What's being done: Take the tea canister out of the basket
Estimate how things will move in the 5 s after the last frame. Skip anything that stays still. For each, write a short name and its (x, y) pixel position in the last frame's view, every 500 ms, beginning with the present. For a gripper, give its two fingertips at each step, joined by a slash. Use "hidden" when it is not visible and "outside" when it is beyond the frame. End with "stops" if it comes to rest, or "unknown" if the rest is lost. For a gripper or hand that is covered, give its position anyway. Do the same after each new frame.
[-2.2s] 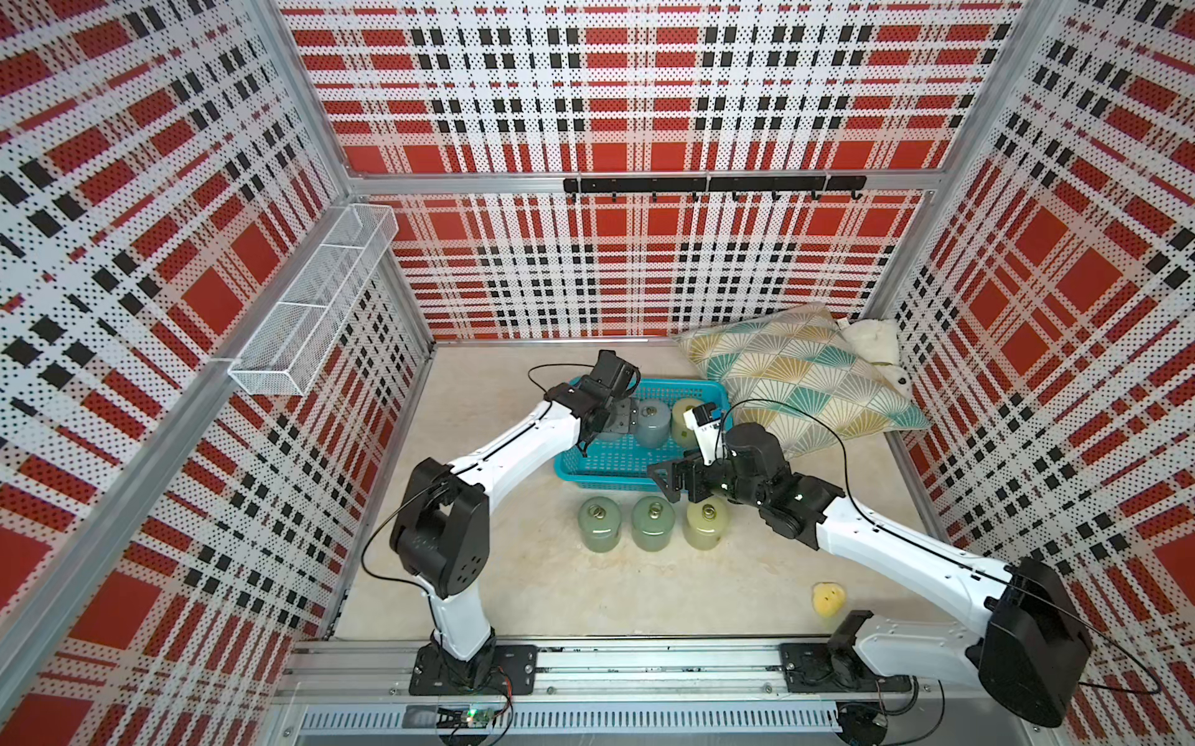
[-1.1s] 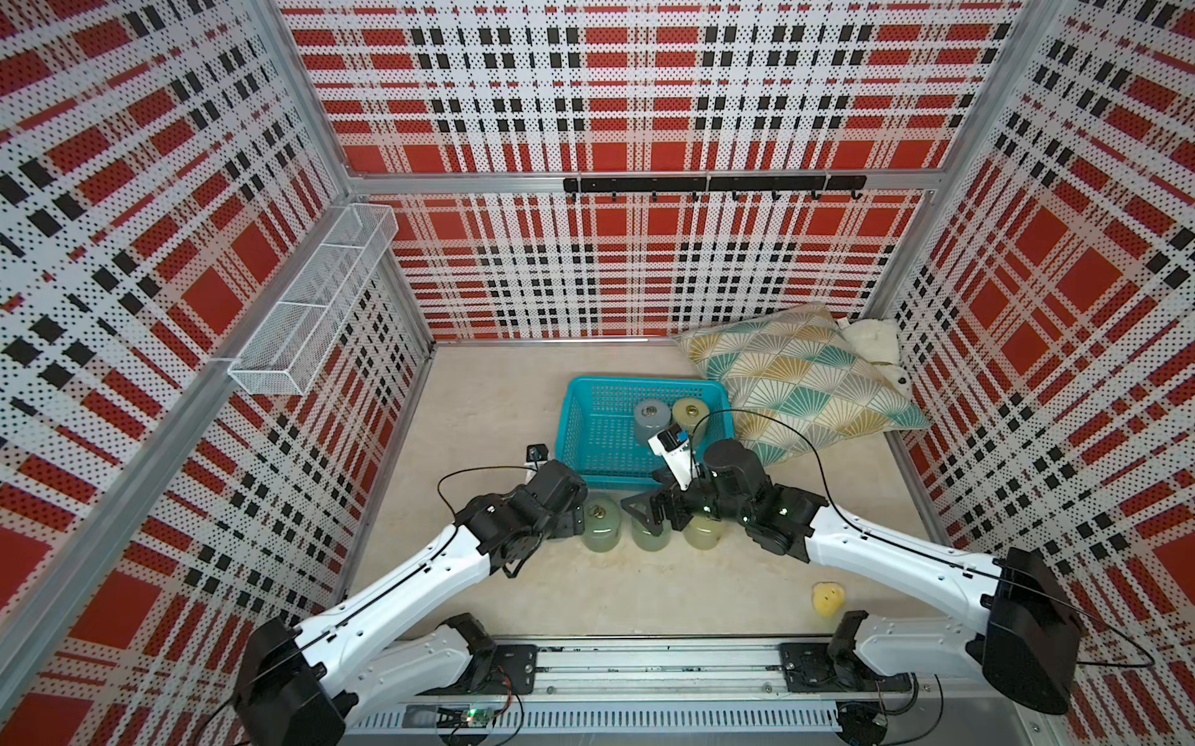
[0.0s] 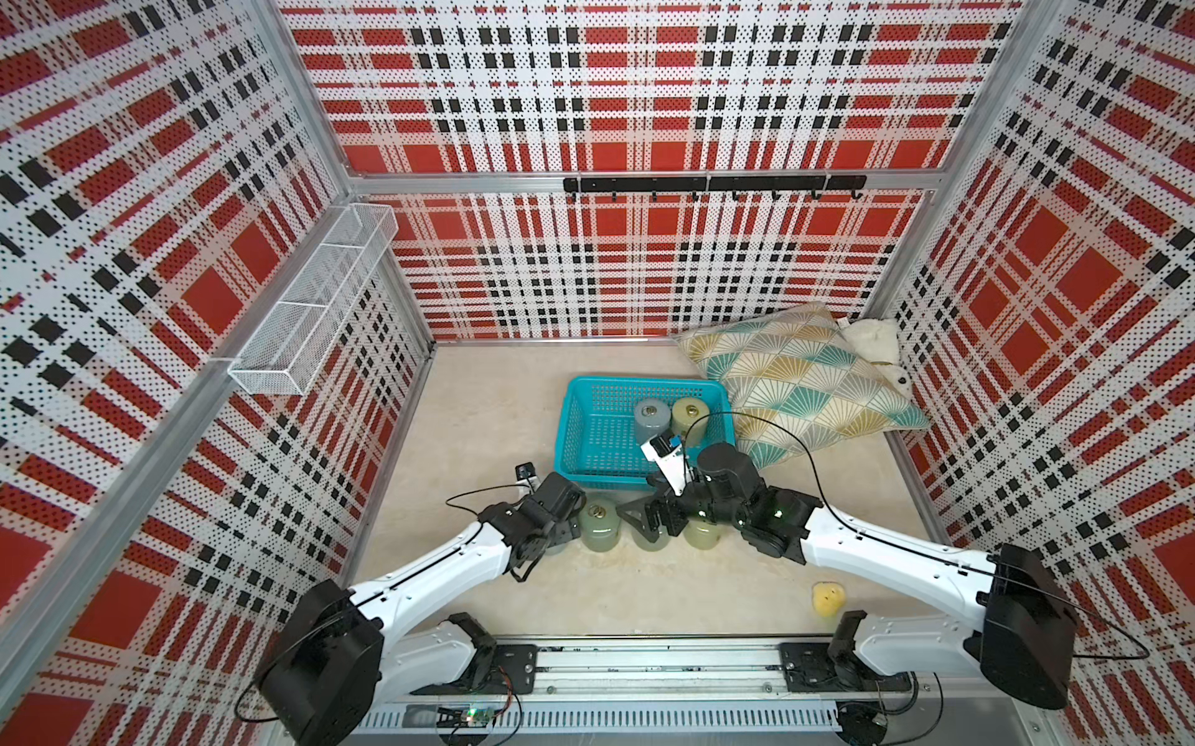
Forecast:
yellow-green tea canister: (689, 420) (689, 420) (689, 420) (689, 420) (689, 420) (686, 420) (681, 420) (678, 420) (676, 420) (673, 423) (705, 446)
robot's left gripper: (525, 531)/(566, 518) (528, 530)/(569, 518) (527, 530)/(573, 517) (532, 496)/(581, 481) (577, 476)/(622, 469) (596, 472)/(640, 472) (595, 471)/(639, 474) (596, 472)/(640, 475) (597, 474)/(640, 478) stops
robot's right gripper: (617, 513)/(646, 482) (616, 514)/(646, 484) (617, 513)/(646, 483) (630, 486)/(668, 461) (664, 438)/(709, 433) (671, 418)/(712, 419) (666, 409)/(705, 411) (664, 419)/(703, 419) (664, 421)/(699, 420) (650, 421)/(689, 415) (685, 440)/(726, 437)

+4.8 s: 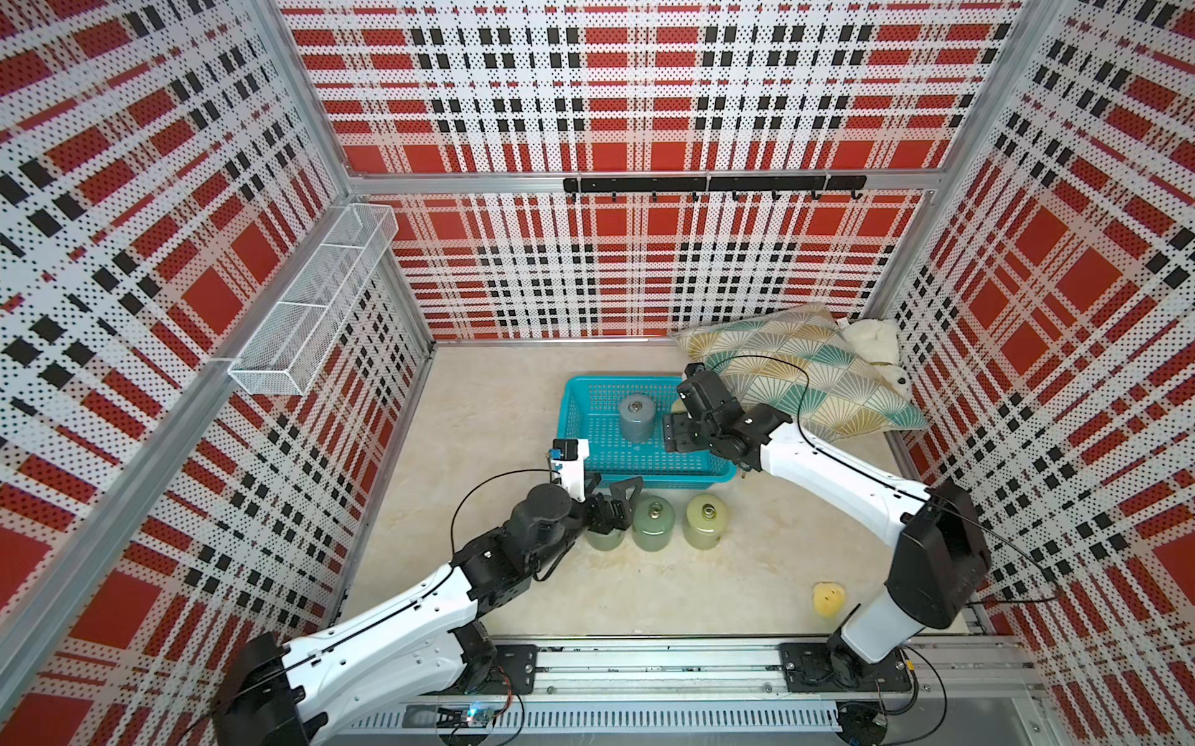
yellow-green tea canister: (687, 427) (731, 475) (753, 507) stops
robot's left gripper: (599, 476)/(641, 481) (610, 484)/(652, 492) (621, 488)/(663, 499) (622, 488)/(664, 500) (621, 487)/(663, 499) (619, 487)/(662, 498) (609, 463)/(653, 466) (611, 426)/(656, 423) (619, 416)/(660, 413) stops
robot's right gripper: (666, 428)/(707, 423) (719, 472)/(763, 471) (740, 509)/(783, 511) (739, 515)/(782, 519) (740, 514)/(781, 521) (736, 509)/(784, 518) (737, 465)/(784, 472) (713, 446)/(756, 444) (709, 455)/(750, 449) (704, 459)/(743, 452) (702, 460)/(740, 454)

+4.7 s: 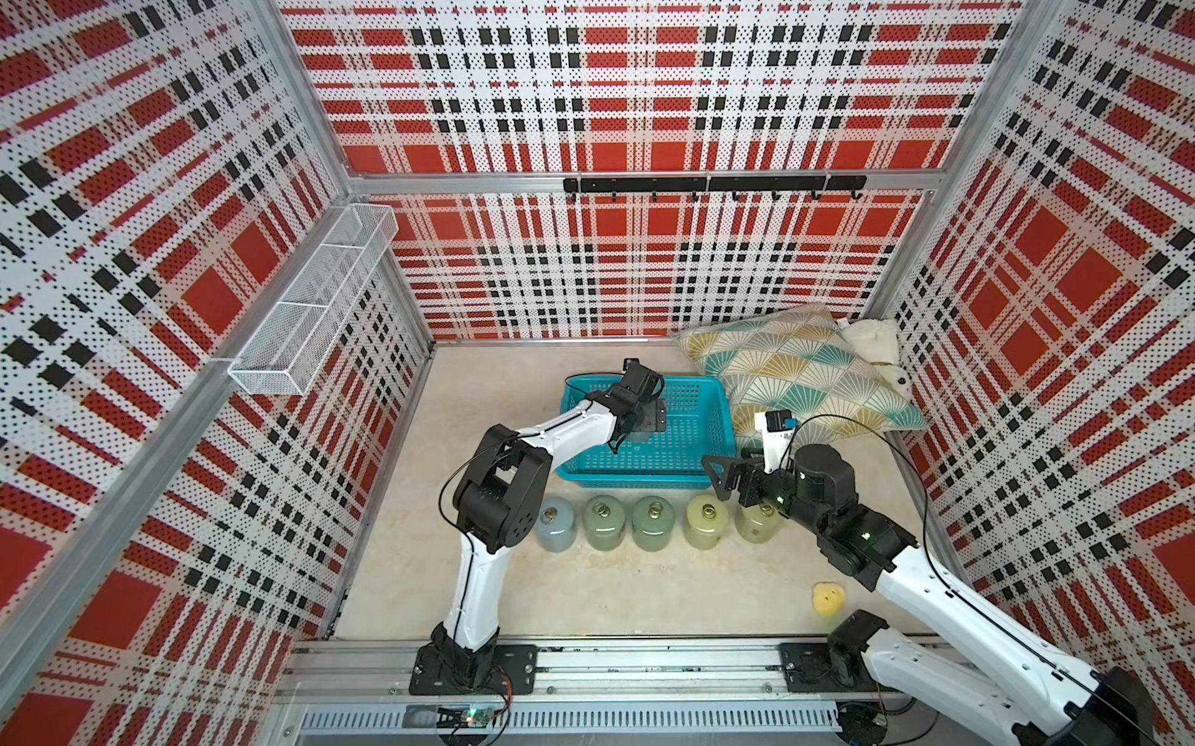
blue-gray tea canister: (640, 418) (641, 418) (642, 418) (647, 418) (617, 419) (549, 448) (491, 478) (499, 488) (507, 499) stops
robot's left gripper: (619, 414)/(659, 415) (619, 414)/(658, 416) (621, 416)/(656, 419) (623, 418)/(660, 421) (592, 418)/(632, 417) (511, 435)/(554, 424) (463, 492)/(503, 470) (478, 511)/(515, 487) (482, 523)/(519, 498) stops
robot's right gripper: (703, 460)/(742, 453) (701, 461)/(740, 454) (700, 462)/(738, 455) (691, 468)/(729, 460) (668, 491)/(704, 476) (642, 511)/(676, 487) (636, 519)/(670, 492) (634, 523)/(667, 495) (625, 534)/(654, 500) stops

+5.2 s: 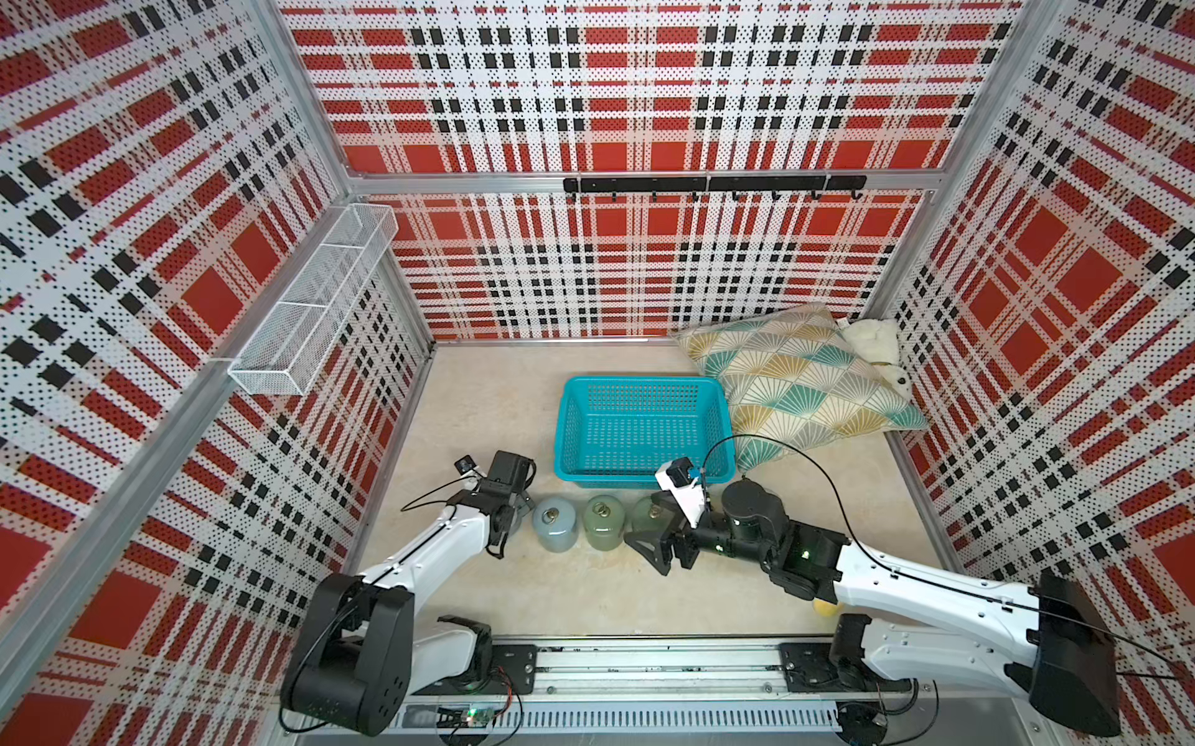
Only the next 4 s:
robot's left gripper: (477, 525)/(512, 500) (477, 528)/(516, 499) (474, 501)/(515, 470) (466, 475)/(508, 444) (455, 436)/(497, 409) (439, 439)/(484, 417) (441, 442)/(487, 424) (451, 443)/(499, 430) (451, 442)/(499, 429)
robot's right gripper: (625, 540)/(651, 501) (624, 540)/(651, 502) (639, 513)/(674, 481) (678, 473)/(722, 456) (763, 440)/(815, 451) (802, 435)/(853, 448) (796, 435)/(846, 445) stops

